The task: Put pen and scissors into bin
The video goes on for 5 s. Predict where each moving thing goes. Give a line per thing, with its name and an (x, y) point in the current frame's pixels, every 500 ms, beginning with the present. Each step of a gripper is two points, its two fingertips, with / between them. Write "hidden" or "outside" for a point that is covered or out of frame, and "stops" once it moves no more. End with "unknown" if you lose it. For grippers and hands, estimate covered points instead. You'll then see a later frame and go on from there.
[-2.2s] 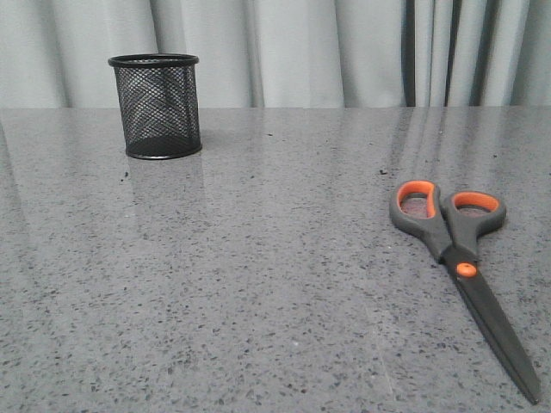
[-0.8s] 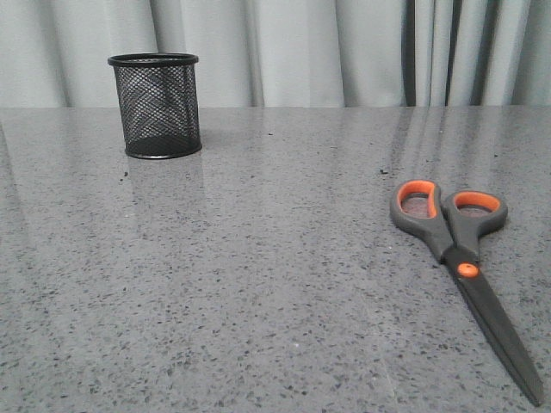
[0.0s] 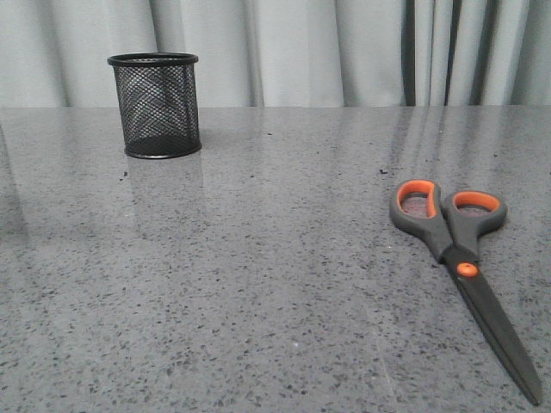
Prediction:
pink pen: hidden hidden hidden hidden hidden (155, 42) (158, 65) (160, 87) (161, 92) stops
grey and orange scissors: (464, 265) (464, 265) (464, 265) (464, 265) (464, 265) (464, 265) (464, 265) (464, 265) (463, 265) (461, 264) (433, 223)
robot's left gripper: outside (18, 196)/(55, 183) (22, 213)/(56, 204) (96, 82)/(104, 79) outside (204, 37)/(213, 34) outside outside stops
robot's right gripper: outside outside outside outside outside outside outside outside (421, 145)/(492, 146) (406, 259)/(481, 260) (439, 280)/(469, 276)

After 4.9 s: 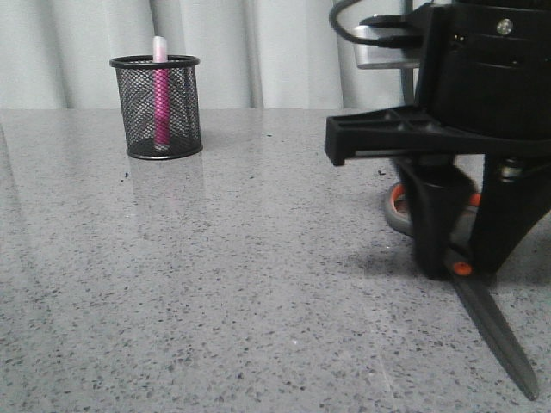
grey and orange scissors: (460, 264) (328, 59) hidden (131, 28) (140, 69) (148, 69) (155, 69) stops
robot's right gripper: (429, 280)/(481, 275) (306, 53)/(329, 57) outside (129, 30)/(145, 31) (121, 42)/(161, 44) outside outside stops

